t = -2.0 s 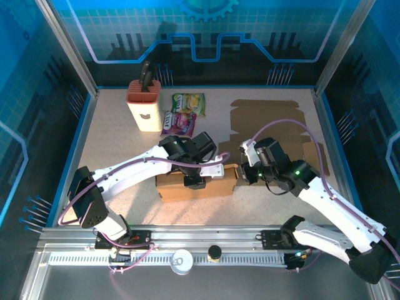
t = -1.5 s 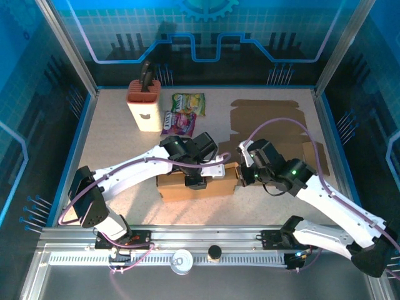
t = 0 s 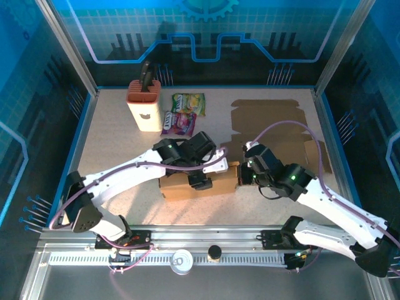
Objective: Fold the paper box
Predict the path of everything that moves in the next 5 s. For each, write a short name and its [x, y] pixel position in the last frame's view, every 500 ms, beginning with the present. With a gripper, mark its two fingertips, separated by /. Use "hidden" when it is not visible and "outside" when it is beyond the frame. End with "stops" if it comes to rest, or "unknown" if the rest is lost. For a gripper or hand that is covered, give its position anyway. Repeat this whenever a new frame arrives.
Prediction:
robot's left gripper: [205, 166]/[209, 183] [163, 151]/[178, 161] [143, 165]/[158, 170] [145, 172]/[160, 176] [149, 175]/[159, 177] [153, 176]/[157, 177] [156, 176]/[156, 176] [158, 177]/[158, 177] stops

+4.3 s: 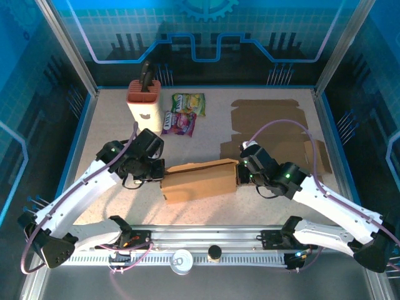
robot's left gripper: [160, 177]/[160, 177] [160, 178]/[161, 178] [160, 179]/[161, 179] [159, 180]/[159, 179] [159, 181]/[159, 181] [159, 181]/[159, 181] [158, 182]/[159, 182] [146, 181]/[160, 178] [152, 184]/[162, 179] [158, 185]/[163, 182] [160, 184]/[161, 183]
robot's right gripper: [239, 169]/[239, 169] [239, 169]/[239, 169] [239, 169]/[239, 169] [239, 177]/[249, 177] [234, 162]/[247, 175] [235, 155]/[239, 175] [232, 160]/[234, 174] [234, 164]/[235, 175] [234, 166]/[235, 175] [234, 168]/[235, 176] [236, 171]/[237, 179]

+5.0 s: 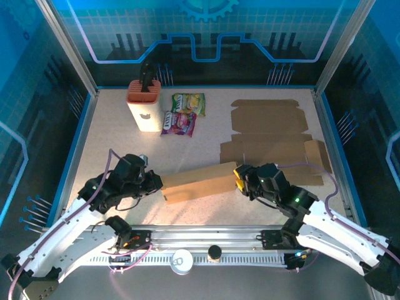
folded brown cardboard box: [199, 182] [200, 181] [200, 181] [195, 181] [186, 179] [166, 176] [156, 175] [152, 175] [143, 168] [139, 165] [139, 164]
unfolded cardboard box blank: [273, 142] [273, 142] [273, 142] [272, 142] [271, 142] [271, 142] [271, 142] [271, 142] [271, 142] [268, 142] [248, 153]
robot's left gripper: [160, 184]/[161, 183] [160, 185]/[160, 185] [160, 185]/[161, 185] [159, 185]/[160, 184] [147, 185]/[147, 185] [129, 188]/[131, 187] [142, 181]/[149, 176] [173, 190]/[181, 187] [170, 181]/[176, 177] [186, 177]/[193, 173] [196, 191]/[203, 184]
robot's right gripper: [236, 171]/[238, 179] [241, 162]/[249, 181] [234, 158]/[238, 180] [228, 156]/[230, 177] [217, 162]/[219, 179] [187, 160]/[189, 173] [184, 165]/[195, 181] [211, 166]/[221, 175] [247, 153]/[257, 163] [249, 157]/[260, 167] [218, 171]/[229, 179]

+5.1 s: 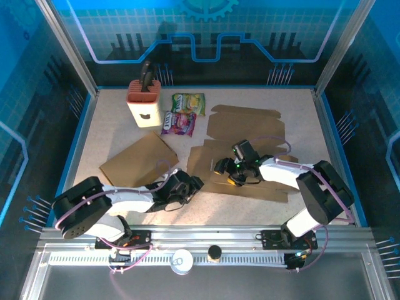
unfolded cardboard box blank: [243, 155] [244, 156] [244, 156] [246, 154] [248, 149] [246, 148] [246, 147] [250, 141] [262, 128] [249, 144] [240, 159]
robot's left gripper: [195, 191]/[202, 184] [193, 182]/[196, 176] [197, 179]/[199, 176] [199, 174]/[199, 174] [204, 164]/[204, 164] [204, 166]/[204, 166] [205, 168]/[205, 167] [203, 172]/[206, 165] [175, 160]/[181, 154] [163, 164]/[172, 159] [168, 172]/[180, 169]
robot's right gripper: [217, 172]/[228, 180] [217, 172]/[228, 181] [217, 172]/[228, 181] [225, 178]/[236, 188] [239, 180]/[244, 194] [247, 178]/[249, 185] [251, 177]/[251, 179] [255, 166]/[255, 166] [265, 123]/[265, 123] [252, 103]/[252, 103] [229, 130]/[229, 130]

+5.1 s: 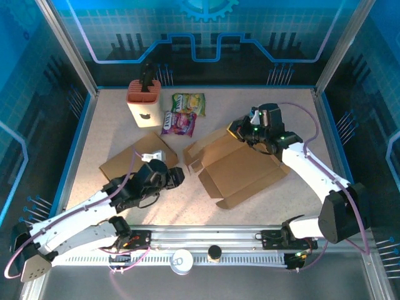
robot's left gripper: [170, 176]/[181, 173] [173, 183]/[179, 179] [188, 169]/[194, 161] [190, 159]/[194, 152] [189, 157]/[191, 149] [190, 156]/[193, 149] [194, 153]/[197, 146] [195, 160]/[198, 153] [176, 165]/[183, 157] [169, 163]/[179, 160] [175, 159]/[186, 160]
robot's right gripper: [229, 129]/[229, 129] [245, 122]/[245, 122] [256, 118]/[256, 118] [257, 120]/[257, 120] [257, 121]/[257, 121] [257, 121]/[257, 121] [255, 123]/[255, 123] [251, 121]/[251, 121] [247, 124]/[247, 124] [236, 136]/[236, 136] [235, 136]/[235, 136]

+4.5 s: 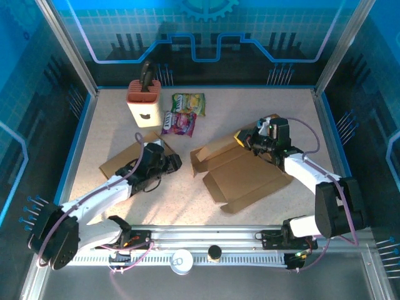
robot's left gripper: [169, 164]/[179, 160] [175, 159]/[186, 160] [186, 160]/[195, 165] [192, 164]/[198, 168] [197, 164]/[204, 169] [199, 162]/[206, 166] [200, 161]/[207, 164] [197, 157]/[204, 159] [196, 153]/[206, 155] [195, 152]/[206, 154] [196, 153]/[201, 154]
robot's right gripper: [235, 137]/[235, 137] [235, 136]/[235, 136] [234, 136]/[234, 136] [233, 135]/[233, 135] [233, 135]/[233, 135] [231, 136]/[231, 136] [231, 137]/[231, 137] [230, 137]/[230, 137] [229, 135]/[229, 135] stops

